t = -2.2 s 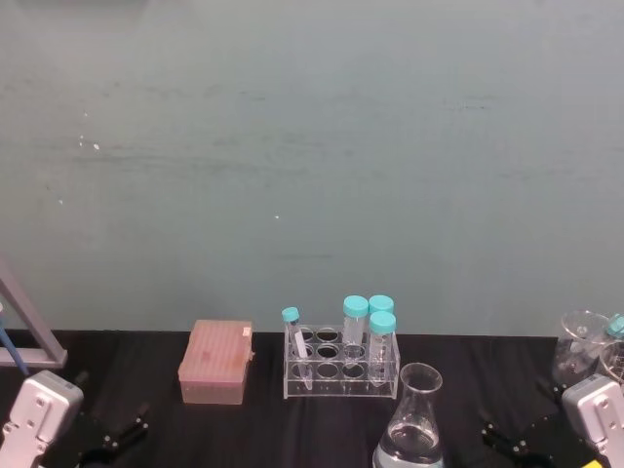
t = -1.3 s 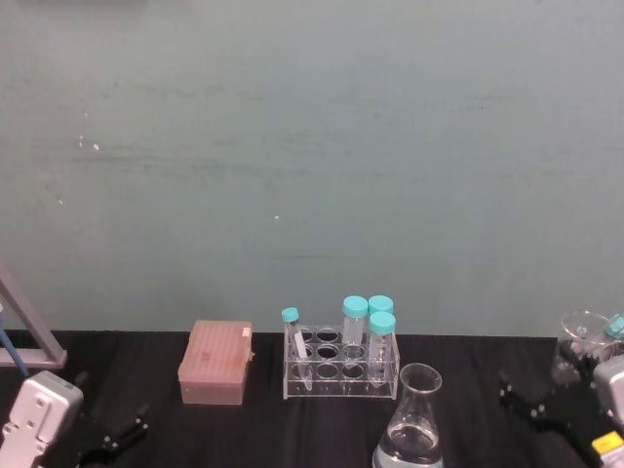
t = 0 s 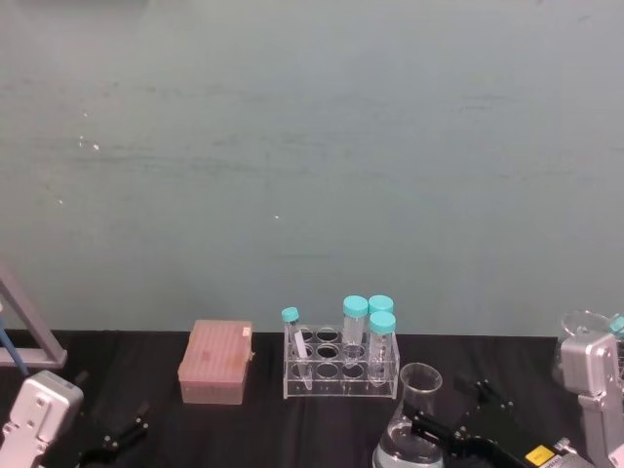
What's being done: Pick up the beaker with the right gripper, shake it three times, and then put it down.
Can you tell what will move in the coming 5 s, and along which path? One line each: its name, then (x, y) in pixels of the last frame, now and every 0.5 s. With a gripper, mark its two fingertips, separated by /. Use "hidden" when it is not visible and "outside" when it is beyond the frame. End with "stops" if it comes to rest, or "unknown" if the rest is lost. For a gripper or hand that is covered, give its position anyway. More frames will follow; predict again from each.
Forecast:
glass conical flask with clear liquid: (410, 429) (410, 429) (410, 429) (410, 429) (410, 429) (412, 428) (415, 427) (415, 420) (411, 412) (406, 412) (393, 411)
robot's right gripper: (407, 407)/(455, 381) (395, 421)/(444, 397) (386, 409)/(436, 387) (380, 404)/(431, 383) (380, 404)/(430, 383) (390, 399)/(420, 386) (393, 398)/(417, 387) (397, 380)/(421, 370) (398, 365)/(422, 355) (404, 359)/(427, 355) (417, 343)/(433, 354)

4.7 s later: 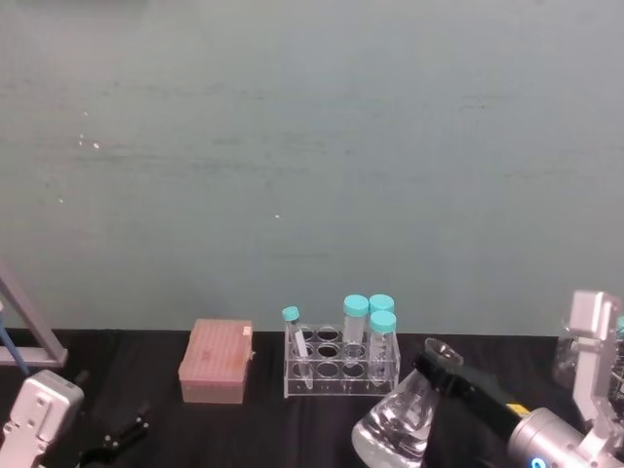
glass conical flask with clear liquid: (404, 412) (404, 404) (441, 386) (463, 376) (463, 376) (462, 376) (445, 400) (444, 401) (444, 400) (439, 401) (431, 398)
robot's right gripper: (411, 350)/(431, 353) (419, 339)/(433, 351) (416, 339)/(438, 338) (439, 333)/(460, 310) (440, 344)/(458, 318) (434, 330)/(458, 312) (430, 343)/(454, 332) (429, 344)/(453, 334) (429, 344)/(453, 333) (429, 344)/(453, 333) (449, 325)/(468, 332)

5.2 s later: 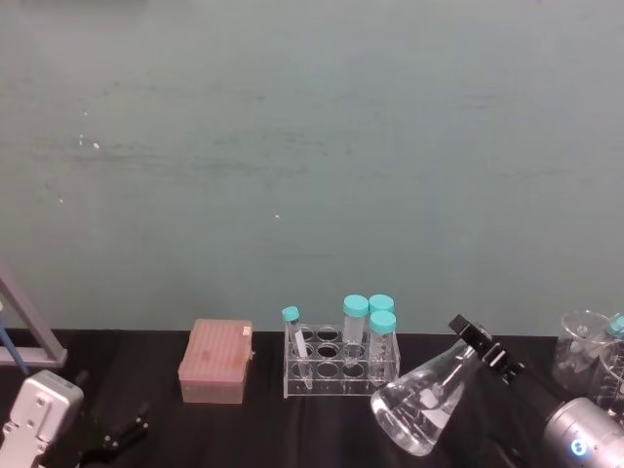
glass conical flask with clear liquid: (428, 395) (427, 391) (451, 387) (466, 387) (471, 386) (466, 390) (442, 402) (433, 409) (433, 409) (431, 408) (420, 406)
robot's right gripper: (455, 324)/(470, 336) (453, 323)/(464, 339) (439, 326)/(462, 319) (444, 342)/(467, 319) (447, 351)/(467, 325) (434, 347)/(456, 326) (413, 356)/(436, 341) (415, 358)/(438, 344) (415, 357)/(438, 343) (415, 357)/(438, 343) (434, 335)/(454, 337)

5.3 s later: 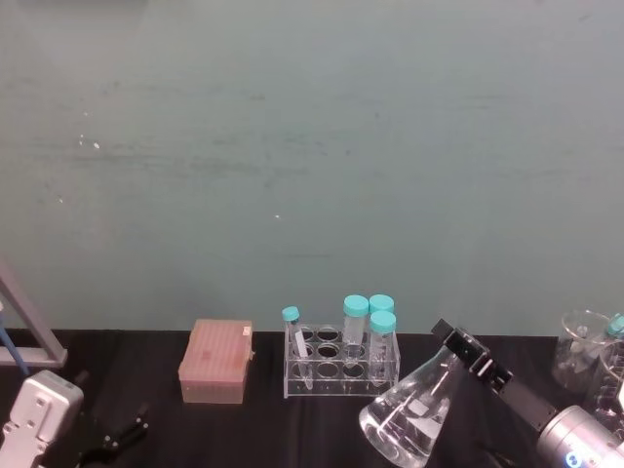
glass conical flask with clear liquid: (413, 405) (426, 404) (455, 402) (489, 383) (494, 375) (479, 375) (464, 390) (455, 400) (454, 399) (454, 404) (447, 409)
robot's right gripper: (438, 330)/(452, 339) (436, 326)/(445, 340) (428, 345)/(448, 338) (454, 357)/(471, 330) (459, 358)/(473, 329) (451, 323)/(473, 306) (450, 334)/(472, 322) (438, 345)/(459, 333) (439, 343)/(461, 330) (443, 349)/(465, 337) (433, 357)/(455, 345)

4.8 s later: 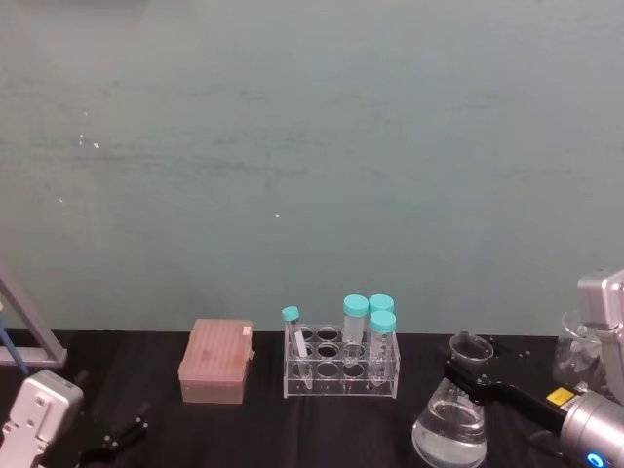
glass conical flask with clear liquid: (453, 408) (437, 411) (431, 414) (425, 417) (422, 419) (421, 420) (421, 422) (420, 423) (418, 424) stops
robot's right gripper: (440, 354)/(461, 343) (423, 360)/(445, 348) (413, 369)/(434, 356) (409, 373)/(430, 361) (407, 370)/(429, 358) (405, 374)/(426, 361) (406, 376)/(427, 364) (405, 376)/(426, 363) (402, 377)/(423, 364) stops

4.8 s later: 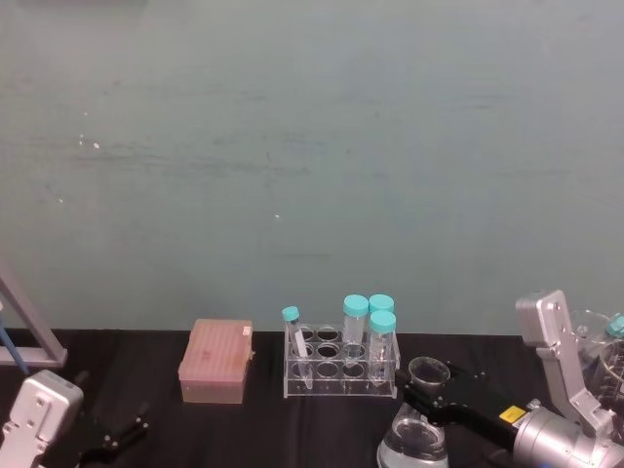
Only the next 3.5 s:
robot's right gripper: (399, 380)/(420, 367) (400, 380)/(421, 367) (390, 386)/(430, 362) (388, 391)/(431, 364) (394, 390)/(437, 364) (451, 319)/(504, 302) (513, 342)/(573, 331) (508, 369)/(566, 358)

